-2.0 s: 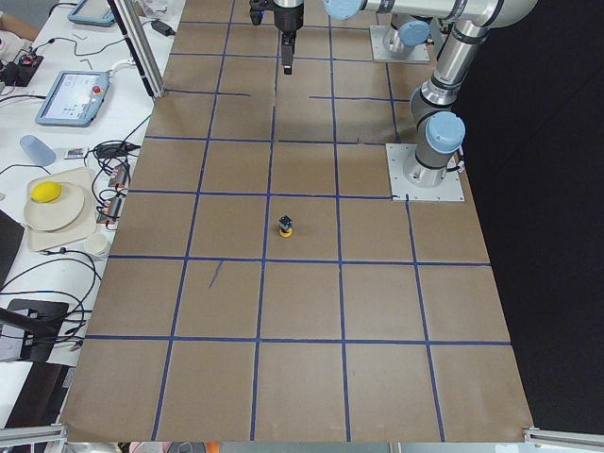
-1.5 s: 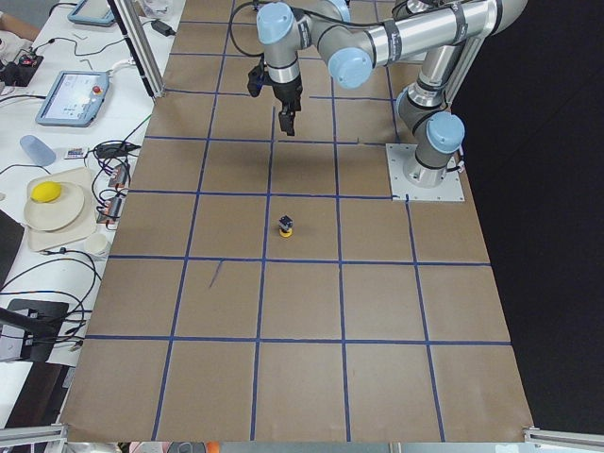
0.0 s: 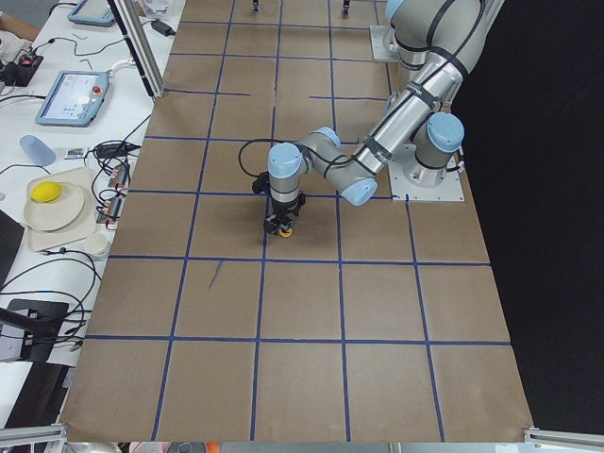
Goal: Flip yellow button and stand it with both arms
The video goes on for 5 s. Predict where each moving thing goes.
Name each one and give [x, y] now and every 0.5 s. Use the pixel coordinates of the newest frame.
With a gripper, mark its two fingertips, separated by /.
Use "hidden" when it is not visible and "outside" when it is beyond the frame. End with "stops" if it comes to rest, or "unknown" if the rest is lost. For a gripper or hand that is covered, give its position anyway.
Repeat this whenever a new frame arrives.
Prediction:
yellow and black push button: [286, 226] [287, 225] [288, 210] [289, 156] [291, 102] hidden hidden hidden hidden hidden hidden
robot's left gripper: [276, 234]/[295, 217] [280, 234]/[296, 220] [288, 222]/[295, 216] [287, 177]/[293, 170] [291, 103]/[295, 94] [299, 43]/[300, 32] outside outside stops

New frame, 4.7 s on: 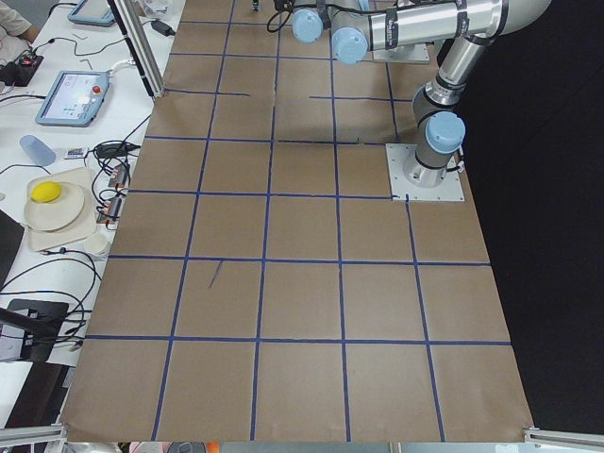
robot's left gripper: outside outside outside outside outside outside outside [304, 36]/[306, 8] [287, 76]/[291, 52] [278, 92]/[284, 72] [283, 81]/[286, 63]

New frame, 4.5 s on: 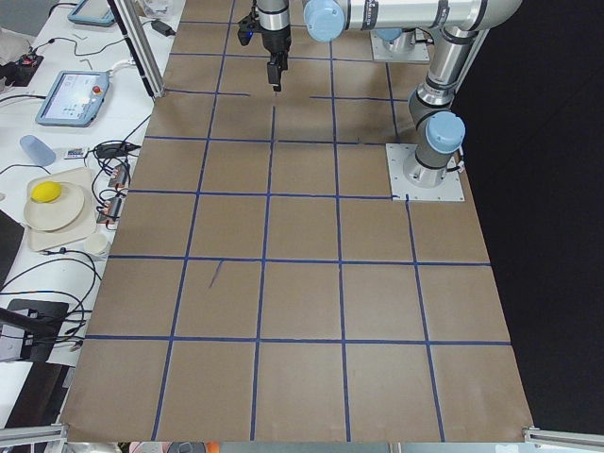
robot's left gripper: [278, 92]/[284, 72] [283, 81]/[286, 63] [287, 77]/[289, 59] [286, 80]/[288, 62] [285, 81]/[287, 63] [283, 81]/[285, 63] [284, 81]/[286, 63] [287, 77]/[288, 57] stops
robot's right gripper: outside outside outside outside [298, 0]/outside [302, 3]/outside outside outside outside outside outside

